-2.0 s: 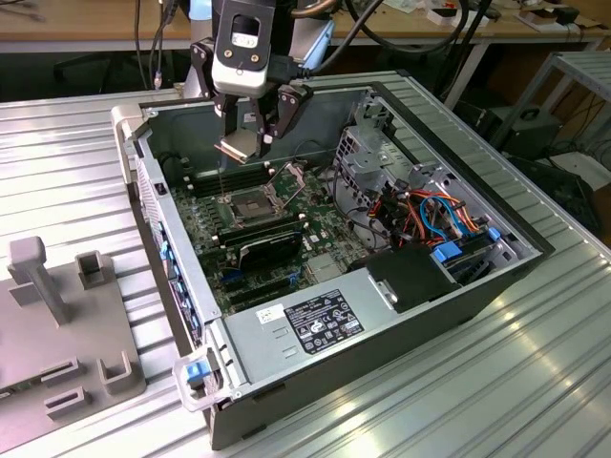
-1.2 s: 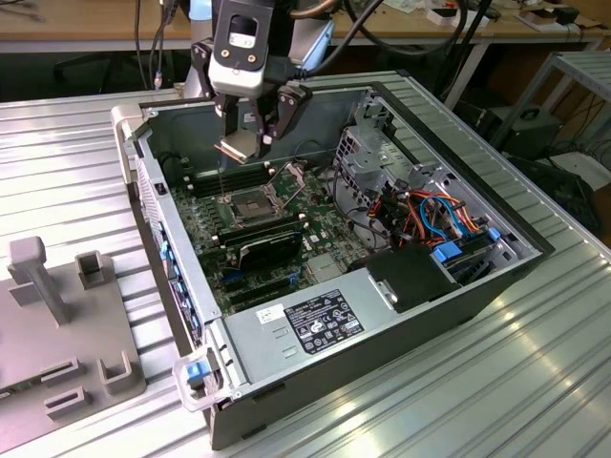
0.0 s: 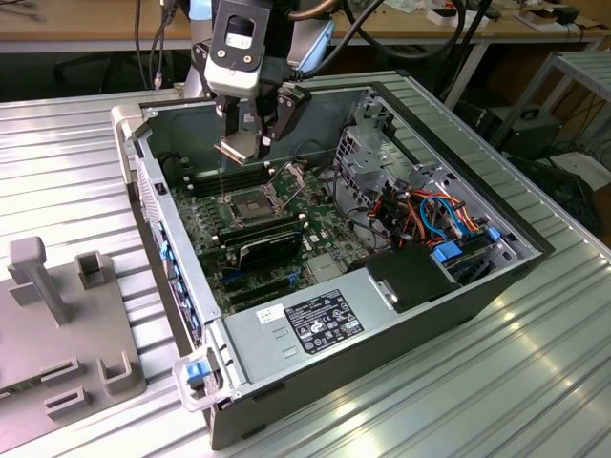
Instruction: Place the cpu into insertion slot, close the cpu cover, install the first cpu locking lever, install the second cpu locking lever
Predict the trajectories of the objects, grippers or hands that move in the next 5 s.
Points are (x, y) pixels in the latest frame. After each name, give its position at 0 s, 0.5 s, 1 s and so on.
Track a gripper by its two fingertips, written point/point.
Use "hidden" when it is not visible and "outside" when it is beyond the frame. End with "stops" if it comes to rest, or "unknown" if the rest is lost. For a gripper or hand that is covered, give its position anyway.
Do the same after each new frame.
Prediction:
silver square CPU: (241, 145) (240, 146) (240, 147) (240, 149) (240, 149) (240, 149) (240, 150) (244, 150) (249, 150) (252, 152) (254, 152)
gripper: (261, 157)/(234, 138) (261, 158)/(234, 139) (260, 160)/(236, 140) (259, 162)/(237, 141) (259, 163)/(237, 142) (258, 163)/(237, 142) (258, 164)/(237, 142) (259, 164)/(240, 143) (267, 164)/(248, 142) (268, 166)/(252, 144) (270, 166)/(254, 144)

